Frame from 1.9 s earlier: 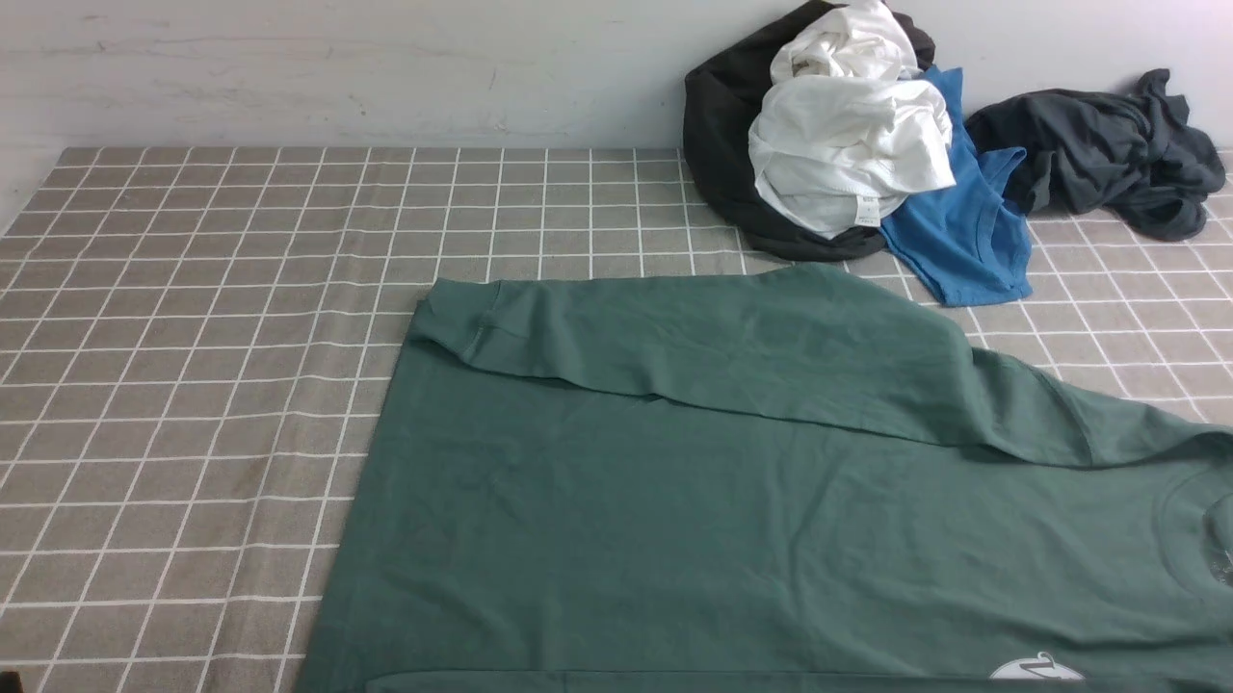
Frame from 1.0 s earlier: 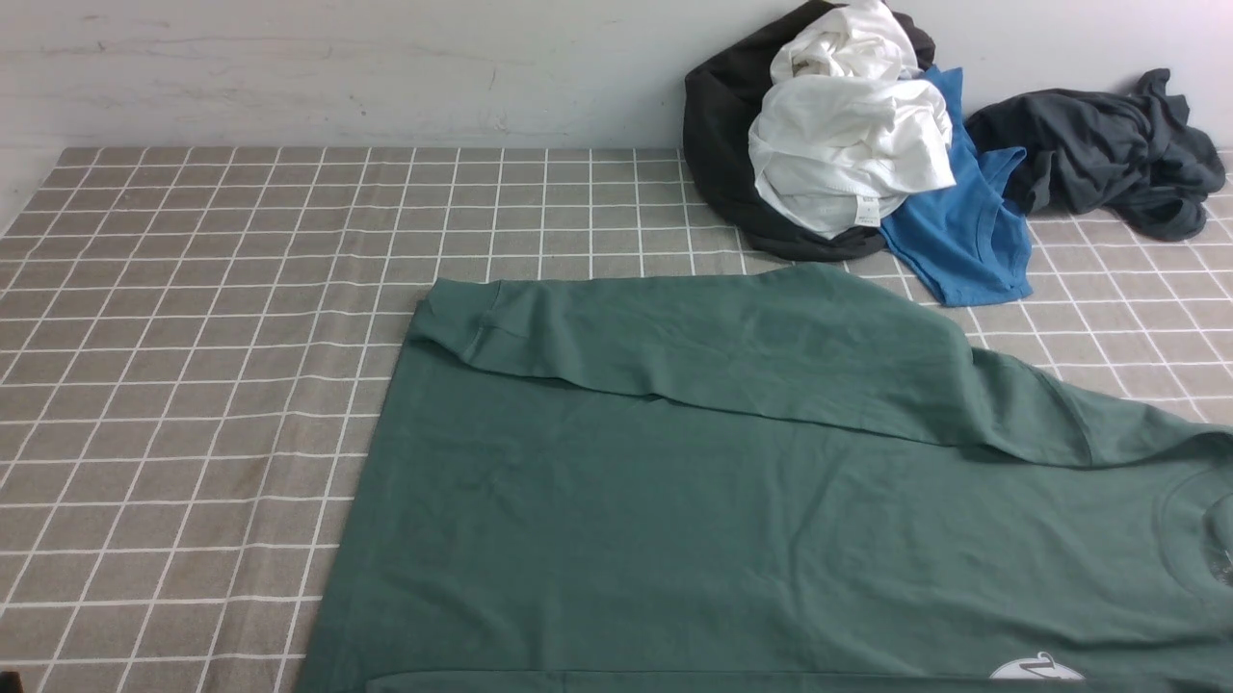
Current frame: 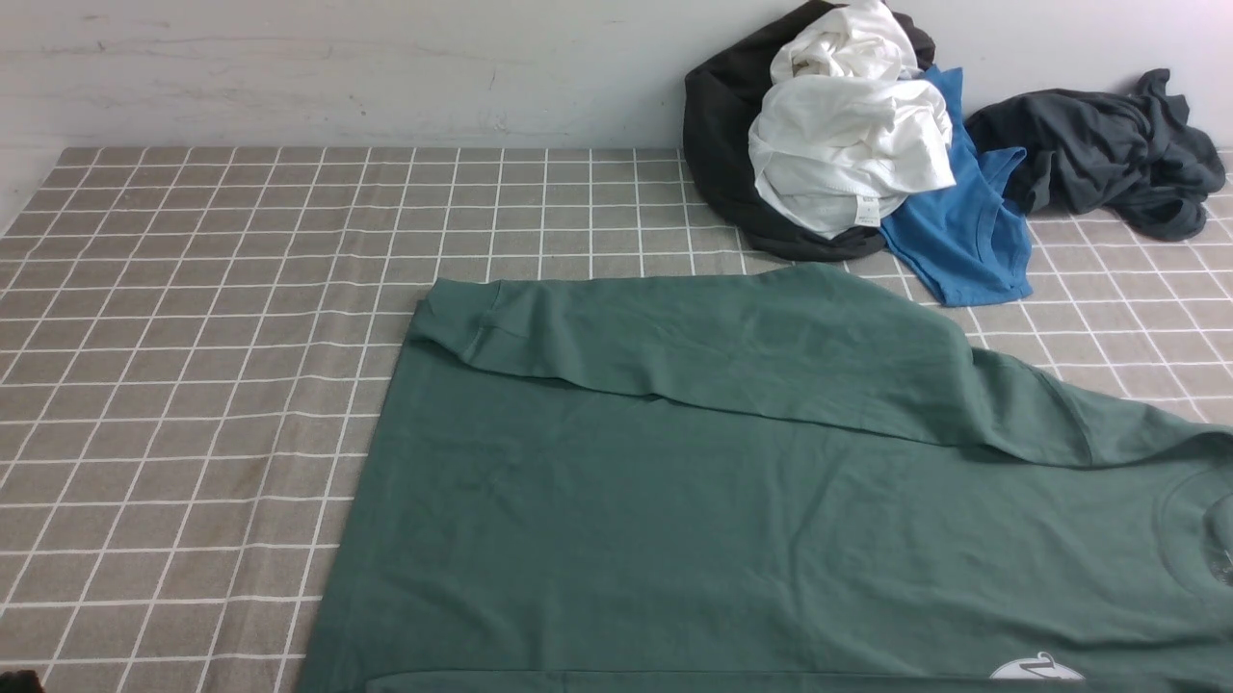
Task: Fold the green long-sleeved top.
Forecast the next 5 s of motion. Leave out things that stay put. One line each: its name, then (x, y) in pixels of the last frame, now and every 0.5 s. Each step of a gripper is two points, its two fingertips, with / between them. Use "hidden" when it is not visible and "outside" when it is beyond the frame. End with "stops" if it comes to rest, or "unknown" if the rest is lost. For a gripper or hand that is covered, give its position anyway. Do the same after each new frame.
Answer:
robot's left gripper: outside (125, 653)/(125, 653) (105, 595)/(105, 595) (117, 655)/(124, 660) outside (373, 683)/outside outside (443, 462)/(445, 465) (436, 413)/(438, 417) (387, 413)/(432, 443) (433, 320)/(486, 335)
robot's right gripper: outside outside outside (1231, 526)/(1231, 526) outside outside (1120, 689)/(1120, 689) (1133, 681)/(1133, 681) (1195, 666)/(1195, 666) (1188, 644)/(1188, 644) (1175, 519)/(1175, 519)

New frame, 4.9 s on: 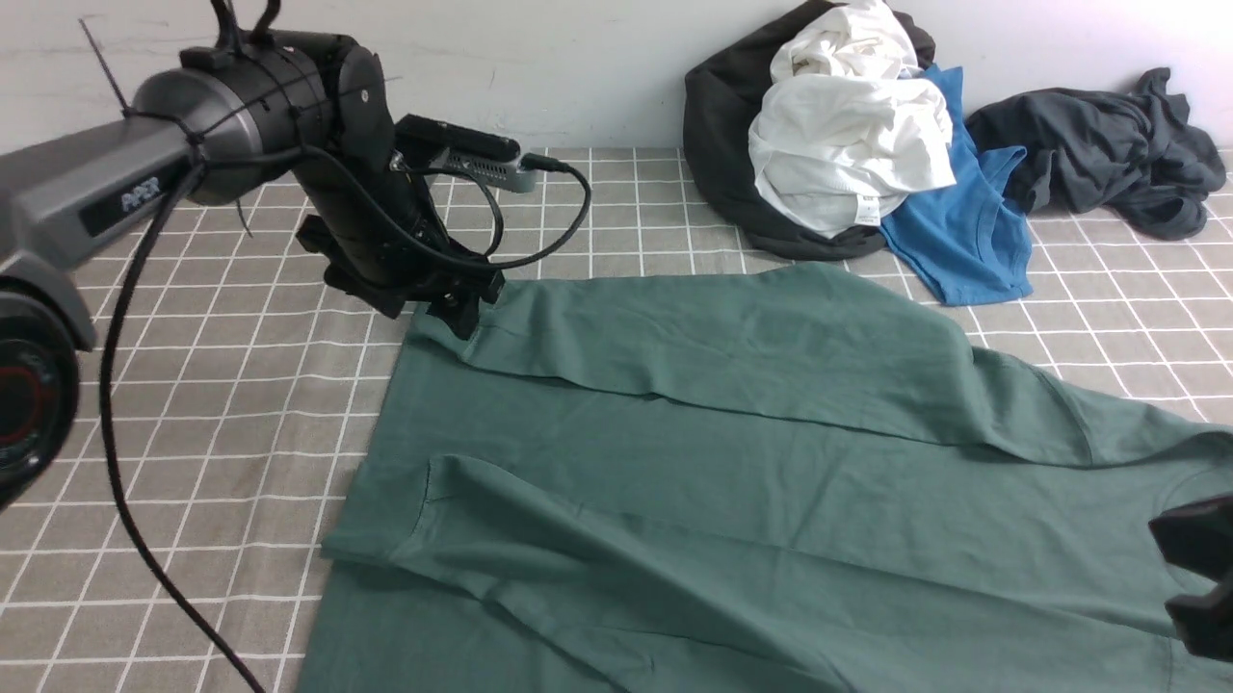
green long-sleeved top: (759, 506) (759, 506) (753, 500) (747, 507) (747, 524) (747, 526) (747, 526) (747, 526) (747, 526) (703, 539) (695, 541)
robot's left gripper: (407, 311)/(467, 329) (458, 340)/(491, 351) (467, 333)/(469, 333) (399, 316)/(402, 317) (334, 570)/(340, 572) (297, 615)/(356, 658) outside outside outside outside outside
robot's right gripper: (1173, 540)/(1173, 540) (1153, 533)/(1153, 533) (1141, 522)/(1141, 522) (1147, 510)/(1147, 510) (1132, 546)/(1132, 546) (1182, 674)/(1187, 668) outside outside outside outside outside

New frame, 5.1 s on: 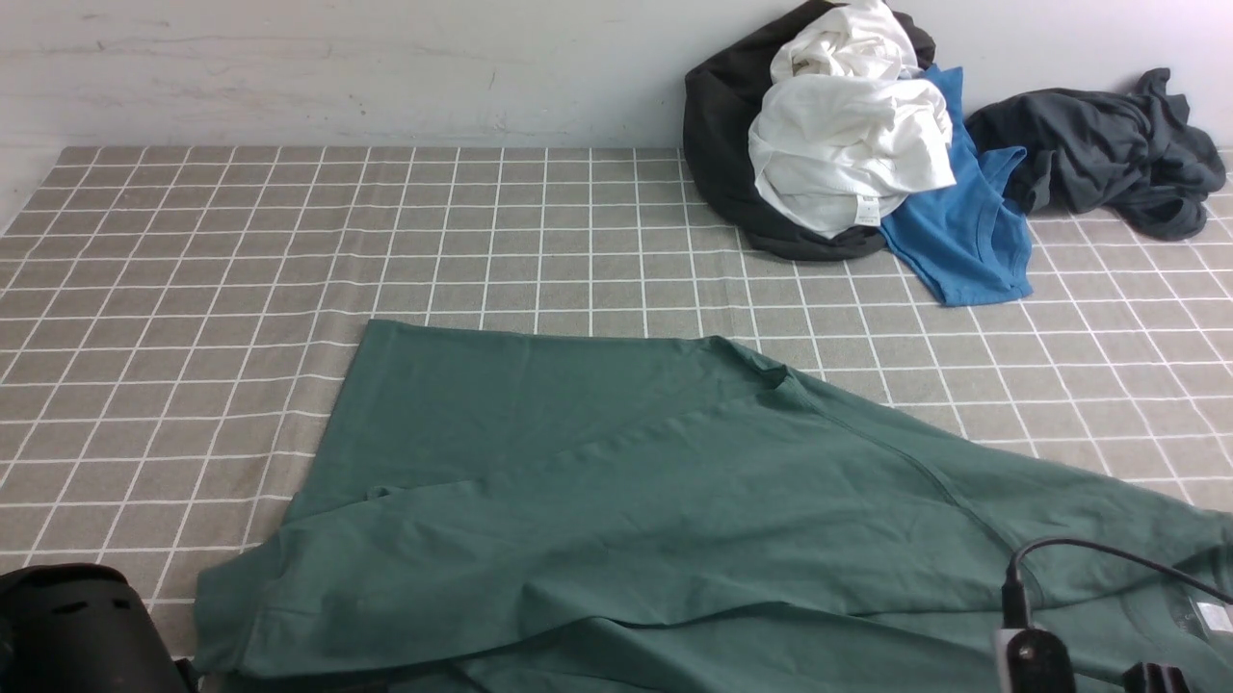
green long-sleeved top: (694, 541) (694, 541) (690, 529) (684, 469) (684, 458) stops
robot's left gripper: outside outside outside (289, 317)/(291, 320) (347, 328)/(354, 339) (307, 315)/(350, 342) (330, 347)/(336, 351) (344, 346)/(344, 346) (340, 410)/(340, 410) (344, 500)/(344, 500) (348, 492)/(348, 492)
robot's right gripper: outside outside (1078, 617)/(1078, 613) (998, 359)/(999, 356) (939, 366)/(943, 357) (865, 357)/(901, 334) (736, 386)/(769, 361) (810, 239)/(851, 224) (1089, 264)/(1135, 253) (1209, 489)/outside (1157, 513)/outside

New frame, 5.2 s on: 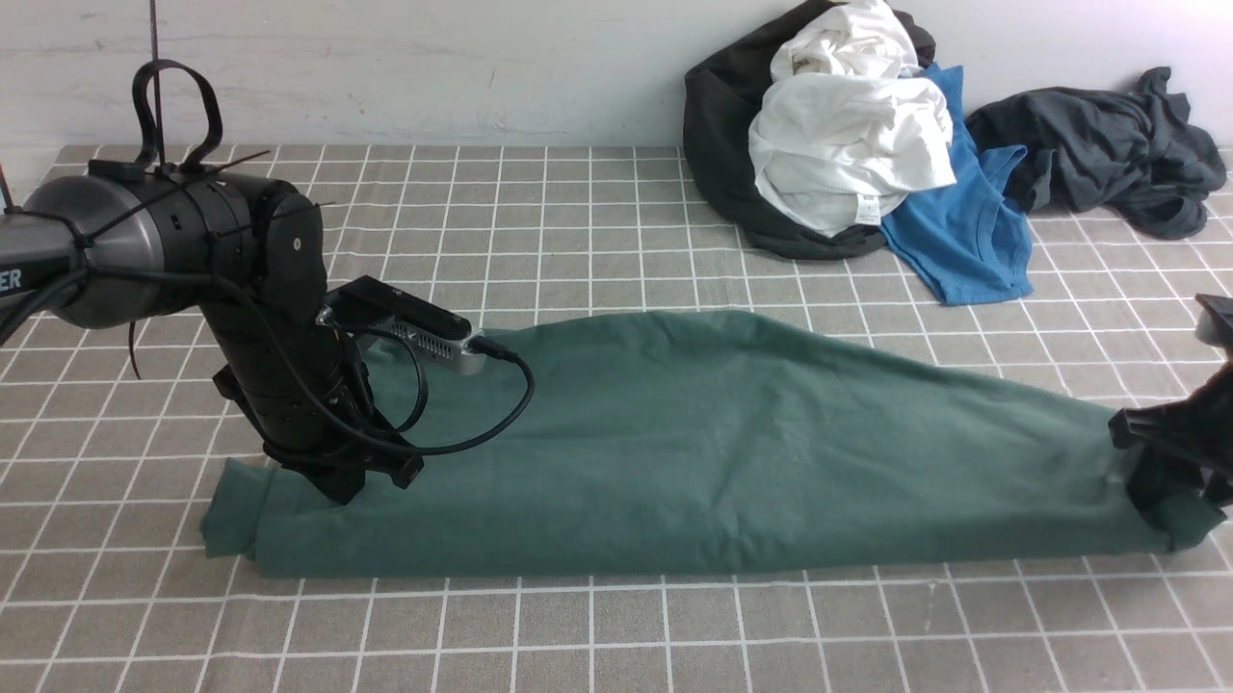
green long-sleeved top: (682, 452) (693, 448) (704, 443) (667, 452) (636, 466) stops
robot's left gripper: (348, 492)/(348, 492) (332, 390)/(332, 390) (253, 246)/(253, 246) (146, 197)/(146, 197) (85, 306)/(86, 306) (89, 491)/(89, 491) outside outside stops
robot's right gripper: (1140, 501)/(1183, 506) outside (1016, 171)/(1029, 167) (506, 352)/(516, 347) (423, 426)/(482, 385) (490, 509)/(553, 468) (501, 434)/(568, 379) (777, 420)/(827, 361) outside outside (1217, 608)/(1217, 608)

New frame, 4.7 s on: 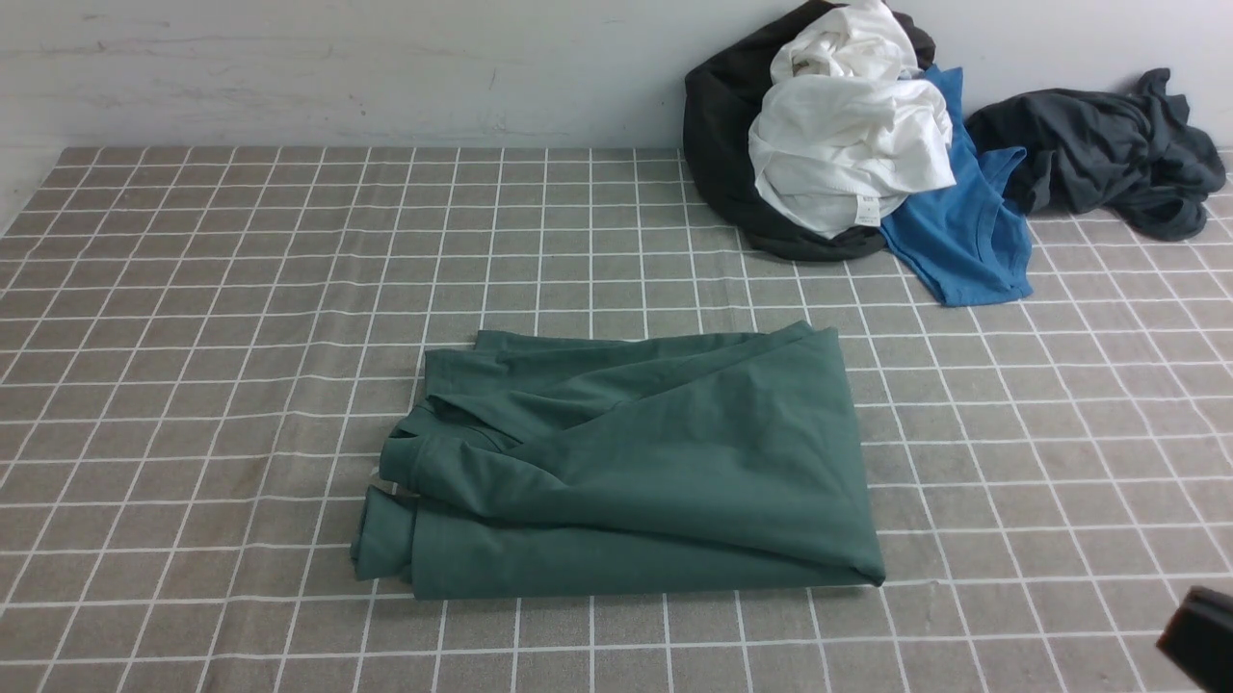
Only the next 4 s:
robot's left gripper: outside outside outside outside outside outside (2, 689)/(3, 689) stops
robot's right gripper: (1198, 601)/(1198, 601) outside outside stops

